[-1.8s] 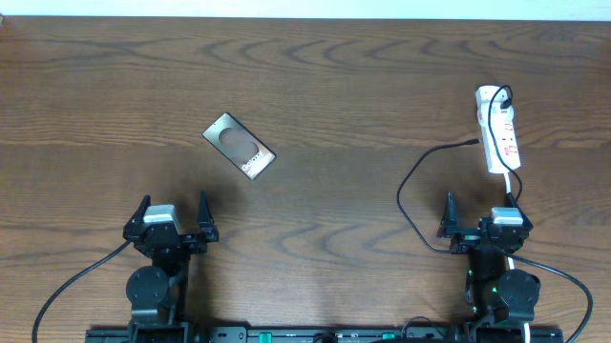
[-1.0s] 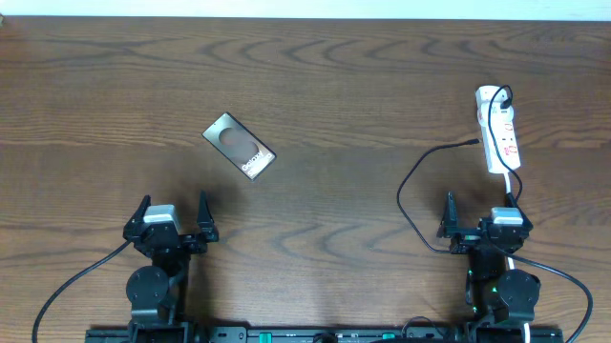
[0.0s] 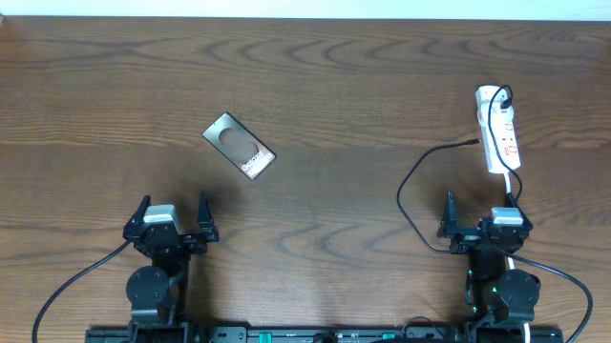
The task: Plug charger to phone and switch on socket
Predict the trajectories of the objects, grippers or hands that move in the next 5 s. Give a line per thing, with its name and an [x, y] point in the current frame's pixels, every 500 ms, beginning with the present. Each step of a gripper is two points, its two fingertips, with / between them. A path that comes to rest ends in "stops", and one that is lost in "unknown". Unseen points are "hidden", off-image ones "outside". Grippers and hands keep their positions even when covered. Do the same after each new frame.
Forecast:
robot's left gripper: [149, 198]/[201, 194] [149, 198]/[201, 194] [159, 202]/[209, 200] [158, 189]/[210, 188] [153, 196]/[206, 194] [150, 197]/[204, 191] [167, 190]/[219, 187] [166, 186]/[217, 178] [156, 172]/[207, 160] [156, 177]/[207, 164] [175, 172]/[227, 164]

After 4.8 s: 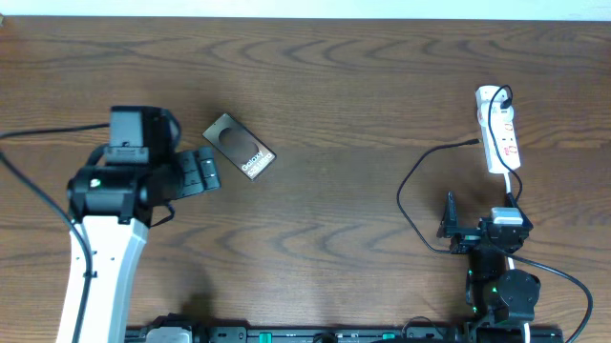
robot's left gripper: [162, 178]/[213, 165] [179, 178]/[230, 170] [190, 181]/[239, 172] [206, 168]/[251, 152] [214, 184]/[254, 166] [211, 194]/[252, 176] [213, 187]/[254, 168] [226, 160]/[260, 135] [219, 147]/[251, 121] [226, 160]/[256, 134] [231, 163]/[262, 138]

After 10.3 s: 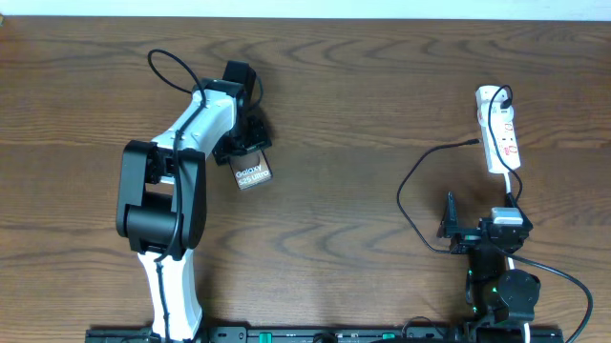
Galaxy smartphone: [244, 153] [262, 160] [283, 164] [294, 164] [307, 161] [320, 157] [325, 152] [328, 154] [337, 152] [345, 151] [345, 151]
robot's left gripper: [232, 161]/[261, 150] [252, 167]/[280, 153] [275, 173]/[300, 158] [286, 173]/[309, 158] [297, 174]/[316, 161] [313, 167]/[326, 152] [321, 162]/[328, 144] [324, 165]/[331, 145] [339, 160]/[348, 140] stops

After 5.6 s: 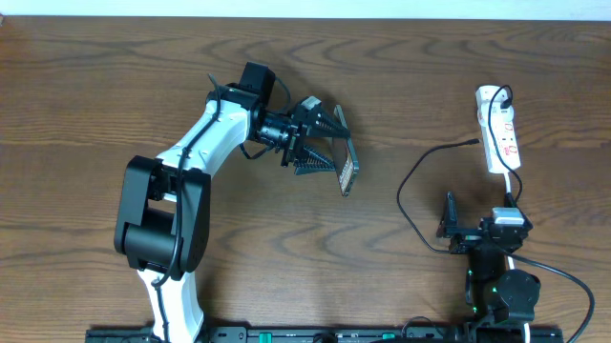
Galaxy smartphone: [345, 151] [345, 151] [345, 151] [345, 151] [345, 151] [344, 150] [352, 153] [362, 157] [372, 161] [344, 157] [306, 150]
robot's left gripper: [339, 163]/[349, 136] [339, 163]/[349, 136] [339, 163]/[349, 136] [339, 163]/[349, 136] [339, 163]/[349, 136] [339, 162]/[349, 136] [340, 157]/[346, 138] [338, 165]/[349, 130] [326, 160]/[340, 126] [217, 181]/[265, 164] [65, 338]/[105, 304]
robot's right gripper: [450, 194]/[503, 195] [454, 189]/[481, 200] [433, 192]/[469, 195] [369, 198]/[404, 186] [326, 174]/[376, 163] [334, 159]/[357, 156] [345, 160]/[345, 160] [347, 158]/[347, 158] [367, 166]/[367, 166] [392, 169]/[392, 169] [321, 146]/[321, 146]

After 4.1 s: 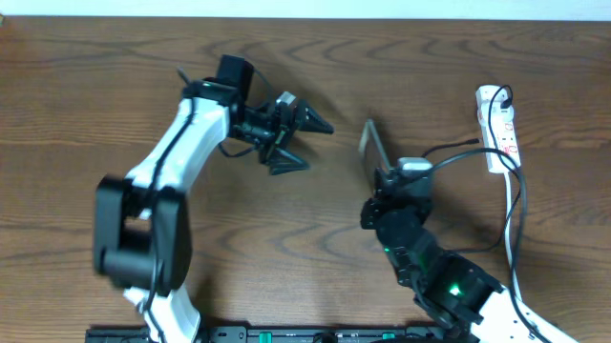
Galaxy smartphone: [374, 162] [337, 155] [299, 149] [320, 131] [346, 160] [331, 171] [329, 166] [312, 178] [305, 185] [300, 188] [301, 188]
robot's left gripper: [313, 162]/[334, 130] [179, 198]/[231, 179] outside/[90, 319] [139, 252]/[159, 222] [209, 205]/[222, 187] [257, 193]/[263, 168] [295, 199]/[300, 168] [299, 199]/[302, 166] [312, 199]/[315, 182] [310, 194]/[312, 182] [310, 190]/[311, 185]
robot's right gripper: [380, 171]/[380, 171] [381, 168]/[381, 168] [316, 149]/[316, 149] [341, 133]/[341, 133] [369, 174]/[369, 174] [351, 177]/[351, 177] [353, 171]/[353, 171] [334, 186]/[334, 186] [331, 189]/[331, 189] [325, 194]/[325, 194] [325, 193]/[325, 193]

